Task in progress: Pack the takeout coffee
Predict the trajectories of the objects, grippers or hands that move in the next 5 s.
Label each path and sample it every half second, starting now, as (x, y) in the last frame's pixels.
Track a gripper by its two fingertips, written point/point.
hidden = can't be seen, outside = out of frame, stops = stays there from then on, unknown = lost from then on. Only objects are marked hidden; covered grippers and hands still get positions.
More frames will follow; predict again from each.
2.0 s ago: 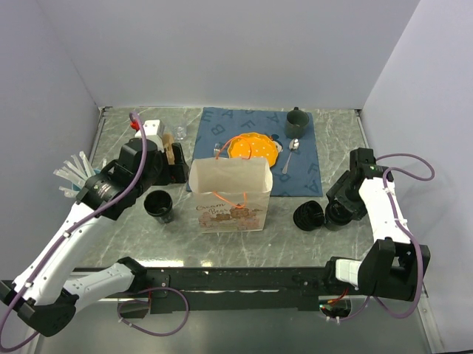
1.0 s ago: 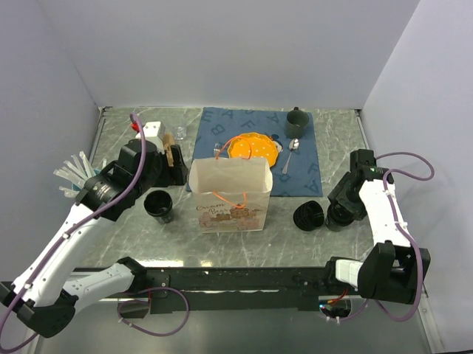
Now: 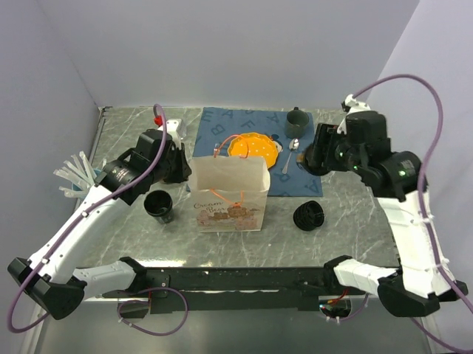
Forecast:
paper bag with orange handles: (229, 194) (234, 194) (233, 194) (231, 194) (230, 195) (230, 199) (230, 204) (231, 209) (231, 218) stops
black lidded coffee cup: (312, 160) (267, 160) (240, 176) hidden hidden hidden hidden hidden hidden hidden hidden
robot's left gripper: (190, 171)/(190, 171) (199, 171)/(199, 171) (198, 171)/(198, 171) (196, 172)/(197, 172) (181, 166)/(194, 167) (179, 177)/(193, 177) (186, 189)/(193, 188) (211, 185)/(211, 185) (193, 181)/(204, 183) (184, 206)/(194, 207) (197, 195)/(197, 195)
robot's right gripper: (309, 155)/(333, 158) (266, 162)/(286, 153) (238, 176)/(257, 159) (227, 175)/(245, 155) (234, 191)/(248, 169) (231, 211)/(243, 188) (230, 223)/(243, 201) (238, 226)/(251, 204) (229, 228)/(241, 206) (217, 239)/(231, 217) (227, 231)/(240, 210)

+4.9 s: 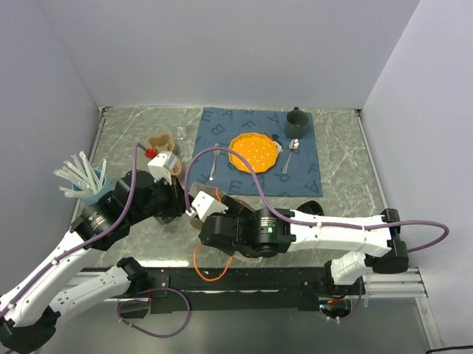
paper bag with orange handles: (231, 221) (232, 218) (233, 217) (232, 216) (231, 214) (232, 210) (236, 205) (240, 210) (240, 210) stops
robot's left gripper: (195, 199)/(195, 199) (200, 194)/(200, 194) (187, 204)/(199, 207) (190, 206)/(196, 207) (186, 200)/(190, 201) (194, 201)/(194, 201) (200, 210)/(200, 210) (205, 209)/(205, 209) (206, 211)/(206, 211) (207, 212)/(207, 212) (207, 215)/(207, 215)
robot's right gripper: (225, 235)/(238, 214) (228, 226)/(241, 205) (229, 232)/(242, 211) (230, 227)/(241, 206) (230, 227)/(241, 205) (229, 217)/(240, 195) (238, 208)/(246, 186) (248, 220)/(252, 197) (247, 218)/(250, 196) (251, 218)/(254, 197) (252, 218)/(257, 198)

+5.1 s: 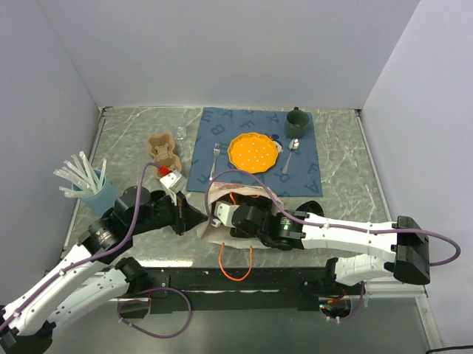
robot's right gripper: (253, 219)/(257, 199) (254, 222)/(259, 202) (253, 222)/(259, 202) (253, 221)/(259, 201) (253, 219)/(259, 200) (252, 211)/(259, 192) (253, 212)/(261, 194) (249, 210)/(257, 192) (246, 207)/(253, 189) (246, 205)/(253, 186) (249, 208)/(257, 184)

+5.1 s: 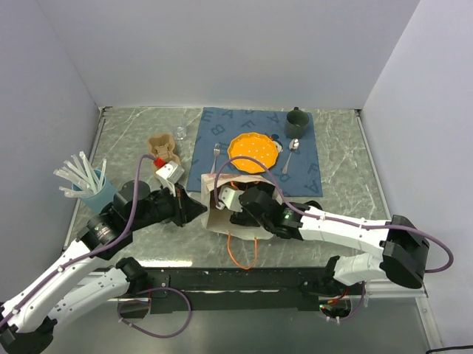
paper bag with orange handles: (239, 206) (242, 206) (242, 204) (242, 202) (240, 199) (236, 197) (231, 193) (231, 191) stops
robot's left gripper: (206, 207)/(206, 207) (205, 206)/(206, 207) (204, 205)/(206, 206) (204, 205)/(206, 205) (204, 202)/(205, 203) (203, 197)/(205, 198) (200, 189)/(206, 190) (192, 179)/(203, 182) (173, 160)/(199, 165) (140, 137)/(169, 125) (98, 179)/(121, 167)
robot's right gripper: (250, 209)/(258, 185) (252, 211)/(260, 187) (249, 211)/(257, 186) (249, 211)/(257, 187) (246, 207)/(254, 184) (245, 205)/(251, 184) (238, 193)/(247, 171) (236, 182)/(250, 156) (231, 156)/(255, 131) (250, 181)/(274, 160) (261, 187)/(283, 165)

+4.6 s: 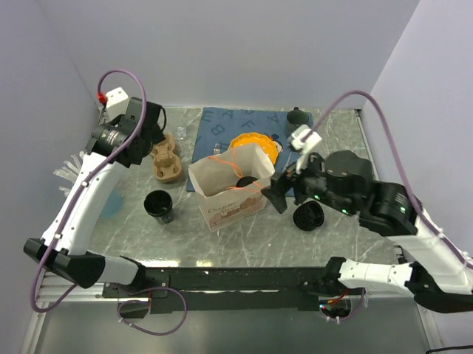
white wrapped straw: hidden hidden hidden hidden hidden (169, 100) (217, 116) (236, 134) (241, 152) (244, 167) (245, 178)
robot's left gripper: (121, 150)/(148, 136) (94, 181)/(115, 171) (96, 170)/(112, 164) (97, 162)/(98, 162) (83, 141)/(83, 141) (123, 84)/(123, 84) (197, 88)/(197, 88) (218, 106)/(218, 106) (229, 119)/(230, 119) (228, 131)/(238, 137) (218, 125)/(231, 133)
robot's right gripper: (262, 188)/(285, 167) (255, 187)/(278, 165) (256, 188)/(279, 165) (261, 187)/(284, 165) (265, 186)/(288, 162) (274, 175)/(300, 154) (277, 171)/(305, 151) (283, 166)/(313, 148) (282, 165)/(312, 148) (273, 164)/(302, 146) (267, 164)/(296, 146)

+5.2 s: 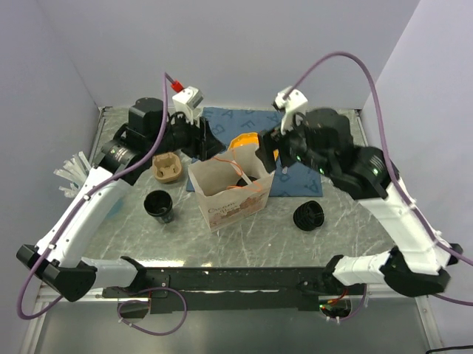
white wrapped straw: (245, 178) (245, 178) (245, 178) (245, 177) (251, 176) (256, 176) hidden hidden hidden hidden hidden
robot's left gripper: (212, 139)/(225, 147) (210, 148)/(222, 155) (209, 156)/(220, 163) (207, 156)/(219, 164) (204, 156)/(217, 164) (204, 156)/(217, 164) (203, 156)/(217, 164) (197, 139)/(218, 150) (177, 135)/(199, 143) (175, 143)/(196, 148) (172, 143)/(194, 148)
robot's right gripper: (257, 151)/(280, 137) (244, 156)/(255, 146) (237, 167)/(243, 159) (234, 167)/(236, 162) (244, 163)/(244, 163) (249, 158)/(249, 158) (245, 180)/(251, 170) (250, 151)/(270, 135) (275, 150)/(301, 146) (280, 152)/(305, 150) (279, 153)/(304, 152)

